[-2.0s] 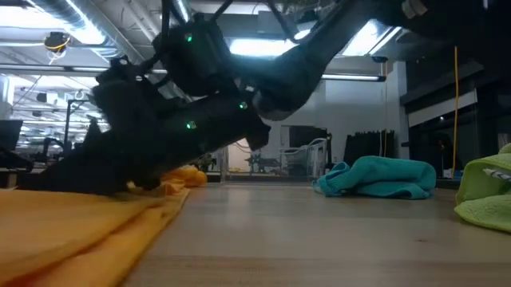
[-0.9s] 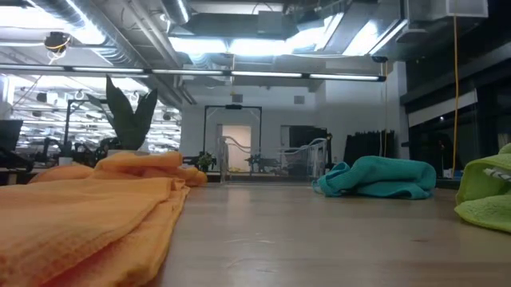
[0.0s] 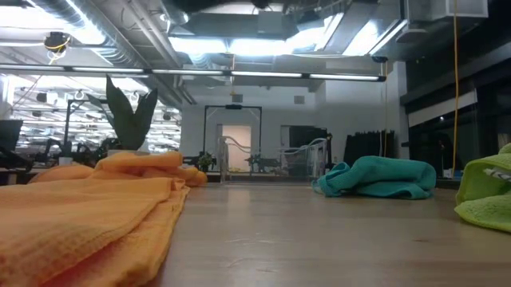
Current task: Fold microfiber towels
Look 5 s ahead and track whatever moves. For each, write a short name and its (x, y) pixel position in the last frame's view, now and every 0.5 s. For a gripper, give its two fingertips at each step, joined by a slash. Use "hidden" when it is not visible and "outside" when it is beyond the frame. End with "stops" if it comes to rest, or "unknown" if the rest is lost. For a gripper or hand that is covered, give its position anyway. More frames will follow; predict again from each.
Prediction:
orange microfiber towel with white tag: (80, 228) (80, 228) (80, 228) (80, 228) (80, 228) (80, 228) (80, 225) (80, 209) (92, 120) (92, 128) (90, 149)
robot's right gripper: outside/(183, 9) (177, 9)/(168, 58) outside/(130, 44) outside/(89, 214) outside/(71, 243) outside/(86, 282) outside (102, 230)/(103, 229) outside (139, 20)/(139, 20) (133, 108)/(133, 108)

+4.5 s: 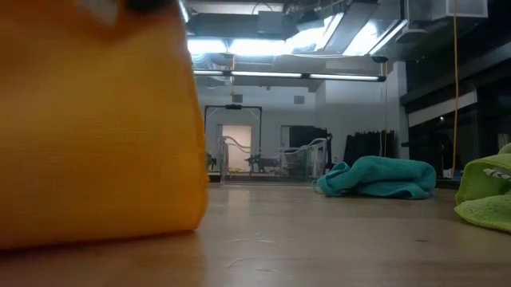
orange microfiber towel with white tag: (92, 128) (90, 149) (89, 171) (88, 189) (88, 203) stops
robot's left gripper: outside outside outside (20, 122)/outside (9, 96)/outside (16, 57)/outside outside (5, 34)/outside outside outside outside
robot's right gripper: (139, 20)/(139, 20) (133, 108)/(133, 108) (122, 138)/(124, 136) (113, 138)/(124, 129) (197, 122)/(205, 116) (300, 129)/(289, 125) (324, 102)/(301, 105) (361, 124)/(340, 121) (285, 27)/(272, 64) (164, 68)/(159, 88) (146, 65)/(147, 87)

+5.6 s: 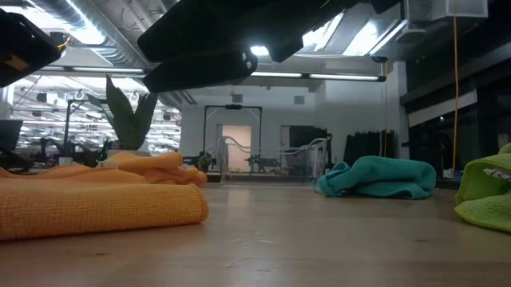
orange microfiber towel with white tag: (88, 206) (88, 206) (88, 206) (88, 205) (88, 204) (124, 145) (129, 142) (125, 167) (117, 189) (112, 198) (112, 199)
robot's left gripper: outside outside outside outside outside outside outside outside outside (7, 191)/outside (54, 128)/(11, 125)
robot's right gripper: (146, 61)/(147, 90) (148, 63)/(151, 96) (126, 174)/(130, 164) (141, 275)/(143, 237) (142, 255)/(148, 249) (173, 119)/(173, 122) outside (183, 129)/(184, 130) (175, 189)/(176, 189) (156, 171)/(171, 176) (147, 118)/(167, 133)

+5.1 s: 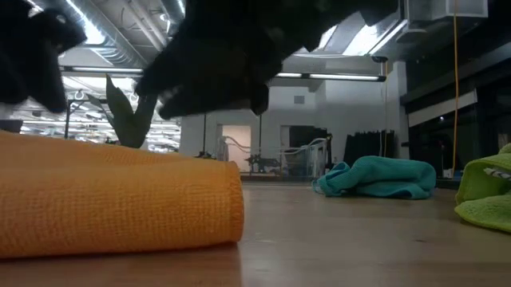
orange microfiber towel with white tag: (112, 199) (105, 202) (103, 203) (116, 200) (118, 201) (129, 202) (146, 203) (164, 204) (183, 203) (194, 202) (135, 205)
robot's left gripper: (57, 109)/(15, 102) (45, 54)/(16, 38) (45, 52)/(17, 36) (25, 49)/outside outside outside (68, 201)/(39, 216) (153, 187)/(145, 200) (76, 163)/(62, 169) (201, 112)/(208, 102) (196, 193)/(196, 202)
robot's right gripper: (137, 97)/(158, 117) outside/(13, 82) outside (40, 46)/(80, 72) (132, 111)/(156, 121) (153, 180)/(175, 178) (184, 190)/(202, 188) (222, 194)/(237, 192) (246, 169)/(260, 165) (290, 76)/(294, 82) (359, 82)/(353, 81)

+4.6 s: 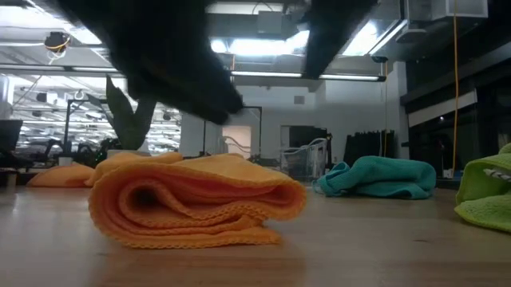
orange microfiber towel with white tag: (194, 202) (120, 206) (80, 195) (84, 199) (86, 201) (86, 201) (86, 201) (80, 198) (64, 194) (49, 189) (48, 187)
robot's left gripper: (227, 124)/(240, 116) (181, 203)/(174, 215) (137, 194)/(101, 202) (44, 15)/outside outside outside outside outside outside outside outside
robot's right gripper: (313, 80)/(314, 82) (354, 81)/(349, 79) (329, 74)/(324, 72) (283, 76)/(264, 66) (220, 76)/(198, 59) (145, 201)/(124, 135) outside/(77, 206) outside/(71, 205) outside/(52, 220) outside/(33, 211) outside/(35, 234)

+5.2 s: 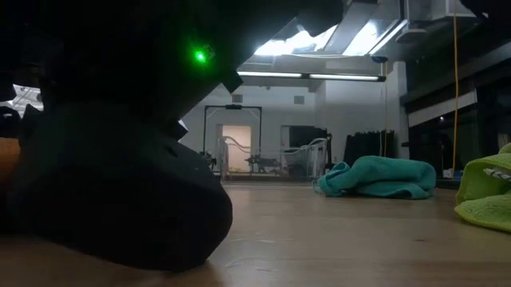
orange microfiber towel with white tag: (48, 187) (163, 138) (264, 90) (287, 88) (276, 132) (268, 155) (270, 162) (268, 171) stops
robot's left gripper: outside outside outside (6, 139)/outside (38, 141)/(28, 125) (60, 142)/(55, 129) (61, 142)/(55, 129) (61, 142)/(55, 129) (61, 141)/(55, 128) (65, 140)/(60, 126) (57, 138)/(49, 123)
robot's right gripper: outside/(32, 253) (94, 218)/(94, 215) (258, 81)/(257, 79) (271, 98)/(271, 98) (262, 133)/(262, 133) (258, 155)/(258, 154) (260, 160)/(260, 155) (262, 135)/(261, 131) (310, 65)/(311, 74) (291, 79)/(294, 90) (180, 152)/(194, 159)

